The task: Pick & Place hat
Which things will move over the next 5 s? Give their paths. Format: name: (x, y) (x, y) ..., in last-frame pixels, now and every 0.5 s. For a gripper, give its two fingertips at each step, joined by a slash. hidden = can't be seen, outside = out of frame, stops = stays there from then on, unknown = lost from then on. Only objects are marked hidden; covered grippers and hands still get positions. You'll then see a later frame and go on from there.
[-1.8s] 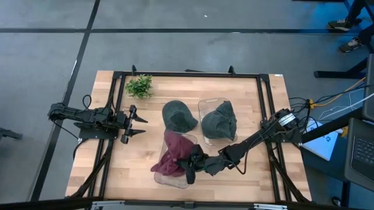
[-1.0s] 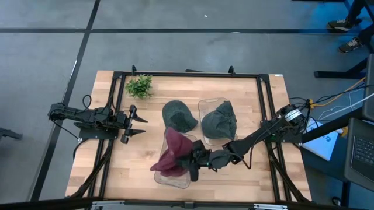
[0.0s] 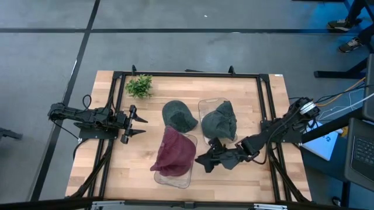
dark green cap: (220, 122) (220, 121) (214, 118) (213, 115) stops
clear plastic container: (217, 122) (217, 120) (213, 118) (210, 115) stops
robot's right gripper: (195, 160)/(198, 157) (196, 155)/(199, 153) (193, 154)/(196, 152) (192, 150)/(195, 148) (200, 158)/(203, 155) (194, 161)/(197, 159) (190, 155)/(193, 153) (190, 153)/(191, 152) (189, 154)/(189, 154) (194, 164)/(194, 164) (204, 170)/(204, 170)

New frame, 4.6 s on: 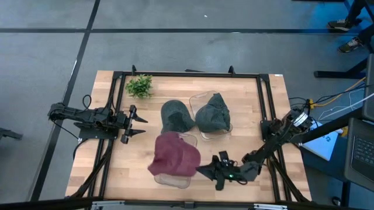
maroon cap: (176, 154) (176, 154) (176, 155) (175, 155) (175, 155) (175, 155) (173, 155) (169, 156) stops
robot's right gripper: (196, 169)/(196, 168) (203, 168)/(203, 168) (195, 164)/(195, 164) (194, 171)/(194, 168) (201, 181)/(201, 175) (201, 169)/(201, 169) (194, 158)/(194, 158) (189, 160)/(189, 160) (188, 160)/(188, 160) (189, 162)/(189, 162) (200, 156)/(200, 156)

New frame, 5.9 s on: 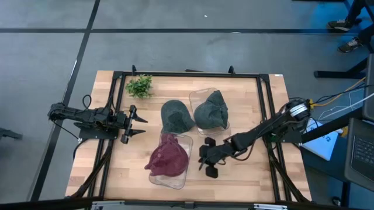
maroon cap: (168, 156) (166, 156) (159, 152) (154, 151) stops
clear plastic container: (171, 161) (168, 160) (159, 159) (153, 157) stops
robot's right gripper: (198, 161)/(198, 161) (185, 164)/(185, 163) (169, 160)/(169, 159) (196, 175)/(196, 175) (216, 165)/(216, 165) (229, 158)/(229, 157) (235, 154)/(235, 153) (239, 151)/(239, 150) (239, 146)/(239, 145) stops

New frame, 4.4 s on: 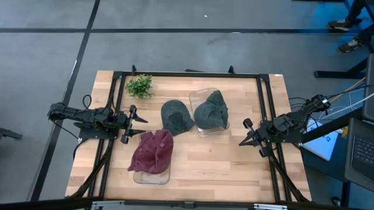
robot's left gripper: (148, 123)/(146, 131) (148, 123)/(146, 131) (147, 129)/(144, 134) (147, 126)/(143, 132) (152, 117)/(151, 125) (167, 114)/(167, 123) (183, 119)/(183, 127) (190, 114)/(190, 122) (177, 98)/(179, 105) (177, 109)/(178, 115) (174, 108)/(176, 117)

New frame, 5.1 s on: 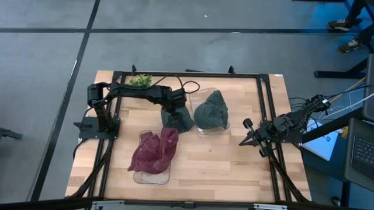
dark green cap: (176, 118) (176, 118) (176, 117) (178, 106) (182, 95) (192, 84) (199, 88) (206, 96) (207, 100) (206, 104) (206, 108)
robot's left gripper: (174, 109)/(176, 117) (172, 110)/(174, 117) (173, 113)/(173, 113) (172, 101)/(172, 101) (172, 89)/(172, 89) (183, 84)/(183, 84) (192, 90)/(192, 90) (196, 103)/(196, 103) (200, 112)/(200, 112) (195, 112)/(195, 112) (193, 115)/(193, 115)

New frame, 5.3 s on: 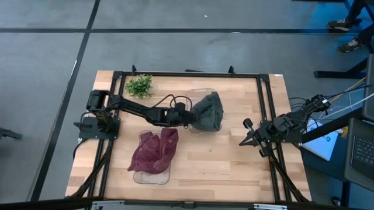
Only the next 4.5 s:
robot's left gripper: (195, 118)/(196, 118) (193, 114)/(198, 114) (181, 103)/(185, 107) (157, 101)/(159, 108) (142, 98)/(145, 102) (138, 92)/(142, 98) (148, 110)/(148, 117) (149, 113)/(148, 121) stops

